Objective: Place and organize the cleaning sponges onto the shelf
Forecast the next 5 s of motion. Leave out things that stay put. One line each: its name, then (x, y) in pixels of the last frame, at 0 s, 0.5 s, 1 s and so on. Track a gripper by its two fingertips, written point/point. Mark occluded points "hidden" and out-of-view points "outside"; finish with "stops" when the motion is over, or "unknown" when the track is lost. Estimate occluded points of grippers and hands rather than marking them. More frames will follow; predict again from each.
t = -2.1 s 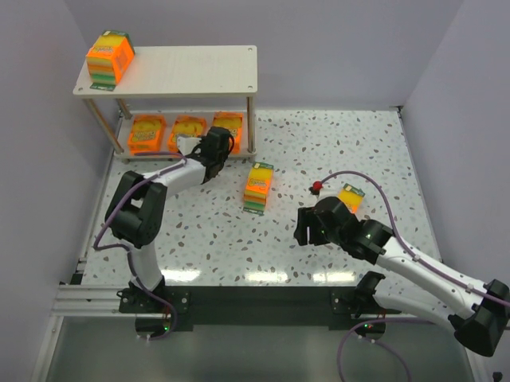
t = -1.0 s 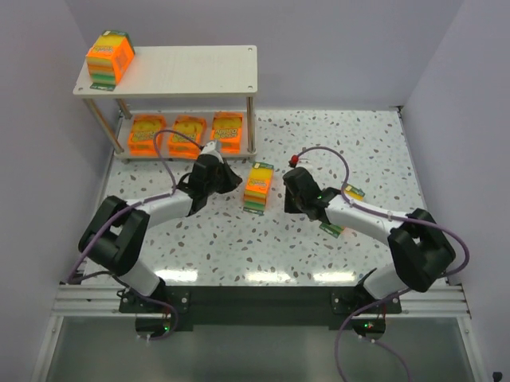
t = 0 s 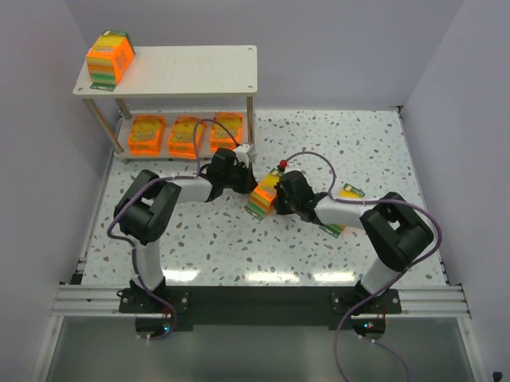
orange multicolor sponge pack: (265, 193) (256, 213) (249, 218) (250, 218) (251, 218) (255, 215) (258, 210) (223, 158) (187, 106) (157, 61) (161, 61)
robot's left gripper: (259, 187)/(259, 187) (249, 206)/(249, 206) (229, 205)/(232, 205) (217, 219)/(224, 215) (230, 228)/(235, 222) (239, 226)/(245, 220) (249, 217)/(249, 217) (239, 206)/(239, 206) (211, 134)/(211, 134) (152, 75)/(152, 75) (155, 65)/(155, 65)
robot's right gripper: (275, 205)/(275, 205) (263, 229)/(263, 229) (262, 228)/(262, 228) (270, 227)/(272, 227) (275, 226)/(278, 226) (276, 225)/(279, 225) (279, 224)/(281, 224) (290, 223)/(292, 223) (297, 225)/(299, 225) (300, 222)/(302, 222) (303, 222)/(306, 222)

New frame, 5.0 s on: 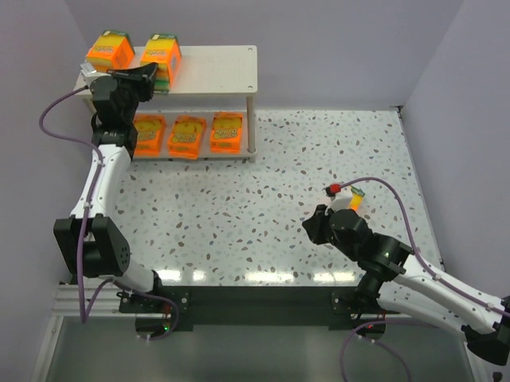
orange multicolor sponge pack: (343, 209) (343, 209) (343, 210) (342, 211) (317, 211) (288, 212) (262, 219) (255, 222) (257, 219) (261, 217) (264, 215)
robot's left gripper: (155, 64)/(155, 64) (157, 63)/(156, 51) (181, 103)/(186, 99) (227, 199)/(234, 200) (232, 221)/(239, 223) (232, 229)/(239, 230) (236, 222)/(245, 222) (235, 220)/(244, 218) (245, 229)/(254, 223) (249, 224)/(258, 216) (254, 227)/(264, 220)
robot's right gripper: (303, 222)/(306, 222) (302, 224)/(315, 222) (320, 211)/(343, 215) (344, 196)/(367, 210) (338, 197)/(352, 209) (305, 197)/(313, 210) (262, 210)/(273, 225) (256, 207)/(269, 223) (277, 214)/(297, 226) (294, 223)/(316, 234) (296, 225)/(318, 236)

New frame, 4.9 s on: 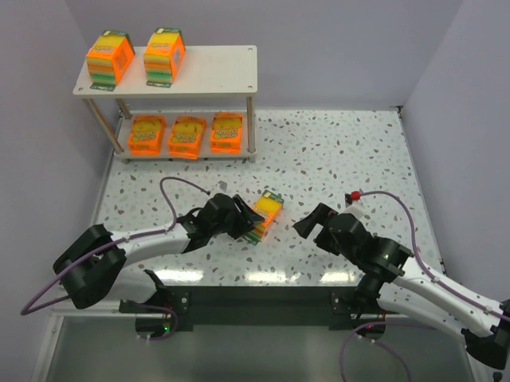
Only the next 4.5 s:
orange multicolor sponge pack: (264, 216) (267, 209) (269, 207) (267, 164) (233, 81) (216, 56) (217, 61) stops
robot's left gripper: (253, 226)/(263, 219) (259, 219)/(261, 217) (263, 220)/(263, 220) (260, 191)/(260, 191) (229, 78)/(229, 78) (215, 68)/(215, 68) (214, 67)/(217, 46) (181, 109)/(197, 107) (155, 170)/(182, 170) (150, 187)/(178, 188)
robot's right gripper: (295, 225)/(317, 236) (299, 227)/(320, 238) (303, 228)/(324, 239) (314, 225)/(336, 237) (317, 224)/(340, 235) (318, 224)/(340, 235) (318, 224)/(342, 234) (315, 223)/(340, 228) (313, 225)/(340, 229) (327, 227)/(354, 232)

